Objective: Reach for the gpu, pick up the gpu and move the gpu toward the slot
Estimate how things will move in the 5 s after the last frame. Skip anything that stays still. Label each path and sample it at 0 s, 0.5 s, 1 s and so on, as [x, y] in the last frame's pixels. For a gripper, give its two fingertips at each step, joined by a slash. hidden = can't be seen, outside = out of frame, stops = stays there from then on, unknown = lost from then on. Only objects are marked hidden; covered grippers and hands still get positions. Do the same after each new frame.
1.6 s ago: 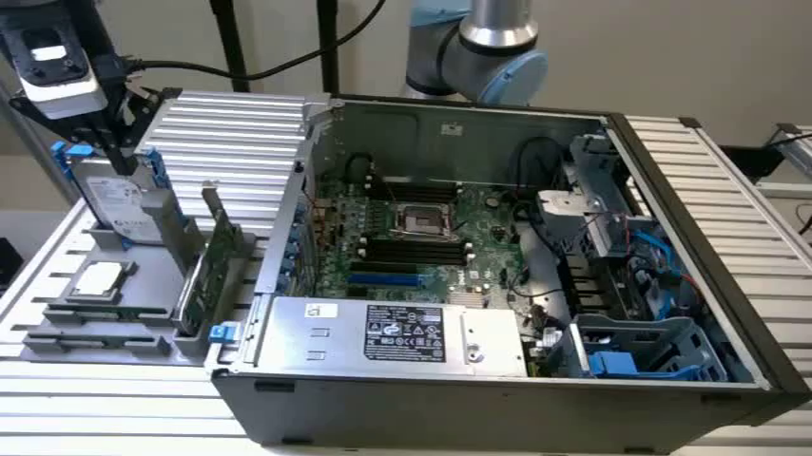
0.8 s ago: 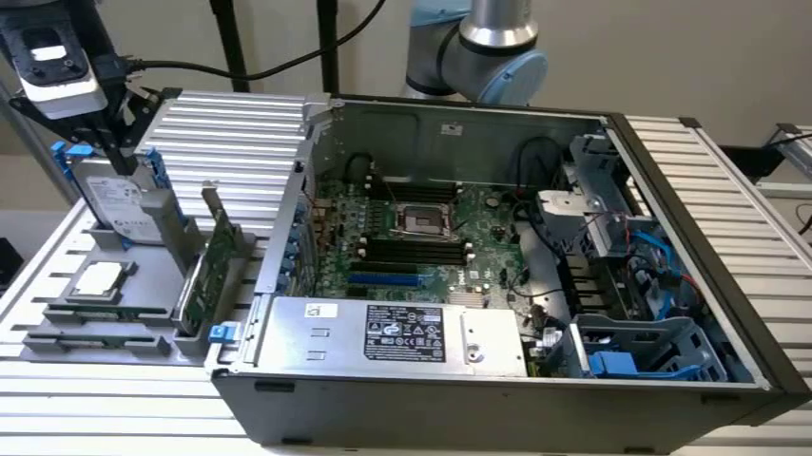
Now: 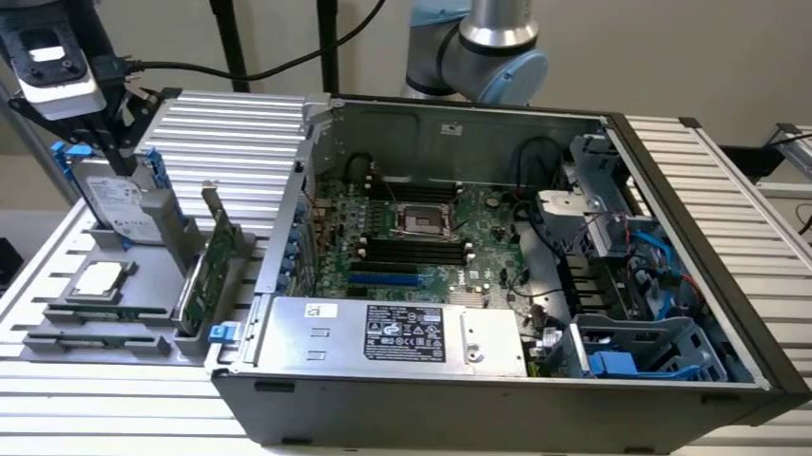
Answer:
black two-finger gripper: [123, 175]/[132, 174] [129, 186]/[138, 185] [134, 198]/[143, 196] [155, 206]/[164, 204] [172, 212]/[180, 211] [173, 213]/[182, 212] [171, 214]/[185, 213] [167, 215]/[189, 214] [162, 216]/[193, 215] [158, 216]/[198, 216] [157, 221]/[200, 221]

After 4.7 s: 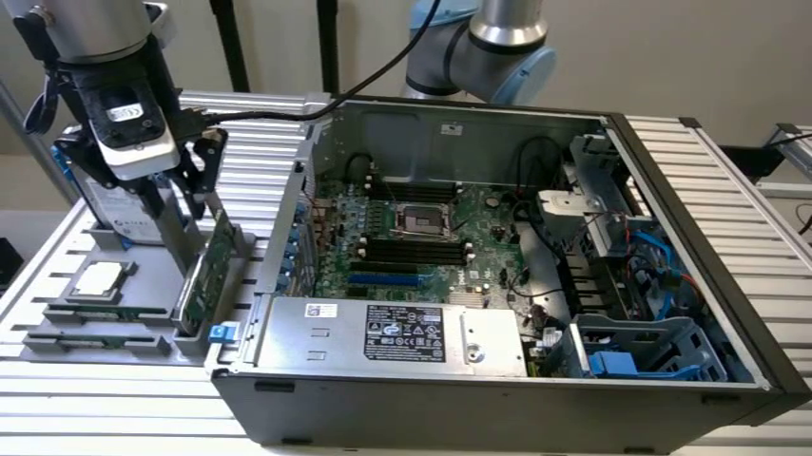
black two-finger gripper: [156, 217]/[199, 217] [157, 223]/[200, 223] [158, 230]/[202, 230] [160, 237]/[203, 237] [161, 245]/[204, 245] [163, 252]/[206, 252] [166, 257]/[208, 257] [168, 263]/[210, 262] [171, 267]/[212, 266] [174, 271]/[213, 270] [177, 272]/[212, 271]

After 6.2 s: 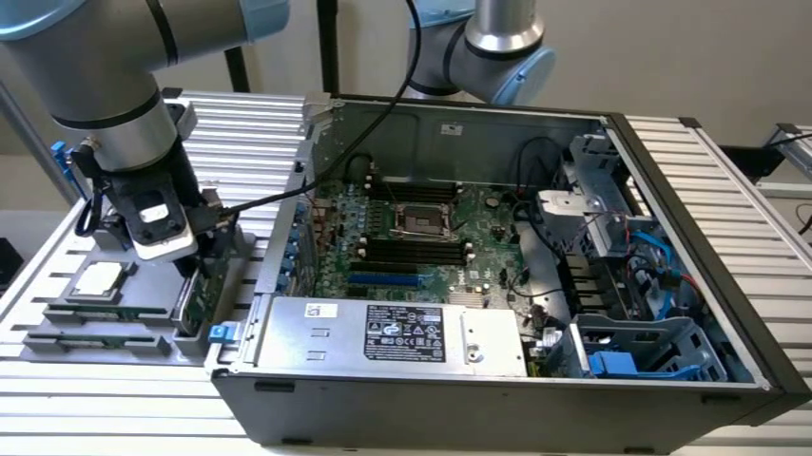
green graphics card: [207, 275] [207, 275] [207, 275] [207, 275] [206, 275] [205, 274] [203, 273] [200, 271] [196, 265] [191, 257] [186, 248]
black two-finger gripper: [185, 275]/[208, 275] [186, 275]/[207, 275] [186, 275]/[207, 275] [186, 275]/[206, 275] [186, 274]/[205, 274] [185, 273]/[204, 273] [183, 272]/[202, 272] [181, 270]/[200, 270] [177, 262]/[197, 262] [173, 252]/[194, 252] [170, 239]/[192, 239]

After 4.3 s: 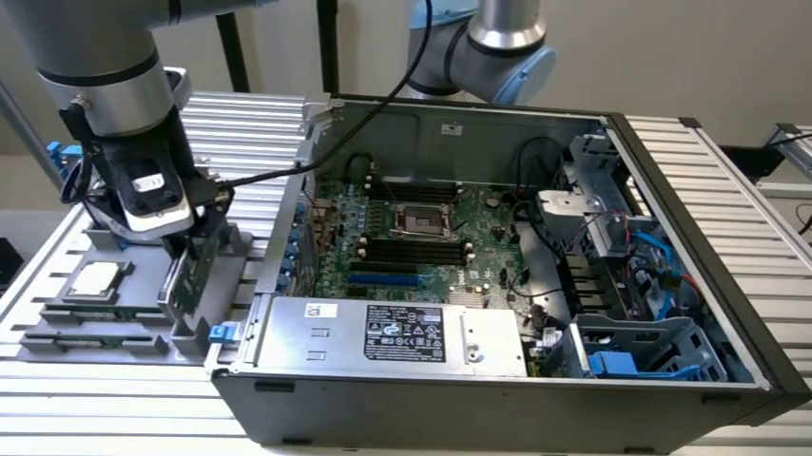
green graphics card: [193, 261] [188, 251] [186, 242] [187, 231] [190, 221] [200, 208] [214, 195] [235, 184] [260, 180] [284, 180] [310, 181]
black two-finger gripper: [175, 257]/[195, 257] [171, 244]/[192, 244] [171, 231]/[192, 231] [173, 217]/[193, 217] [176, 201]/[197, 201] [186, 185]/[208, 185] [200, 169]/[224, 169] [223, 158]/[247, 158] [249, 155]/[273, 155] [277, 155]/[301, 156] [304, 158]/[329, 159]

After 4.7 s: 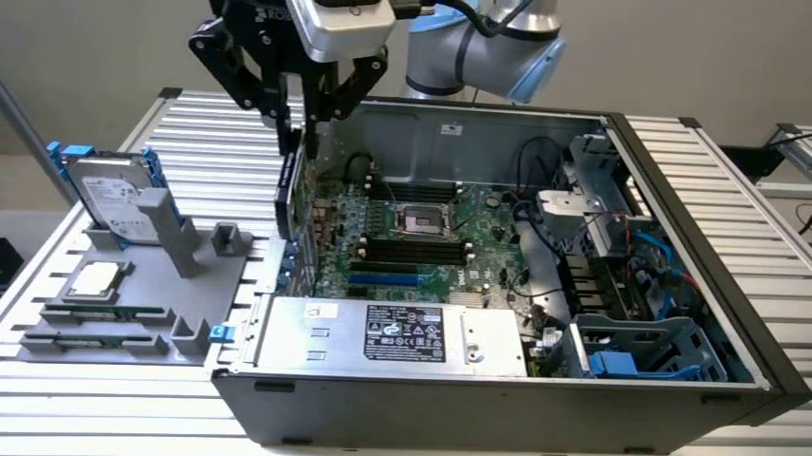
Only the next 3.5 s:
green graphics card: [293, 180] [322, 182] [350, 184] [377, 187] [404, 190] [426, 193] [441, 195] [453, 196]
black two-finger gripper: [288, 156]/[312, 157] [315, 159]/[339, 160] [343, 162]/[367, 163] [369, 167]/[393, 168] [396, 171]/[418, 173] [418, 174]/[440, 177] [433, 176]/[454, 178] [444, 177]/[466, 180]

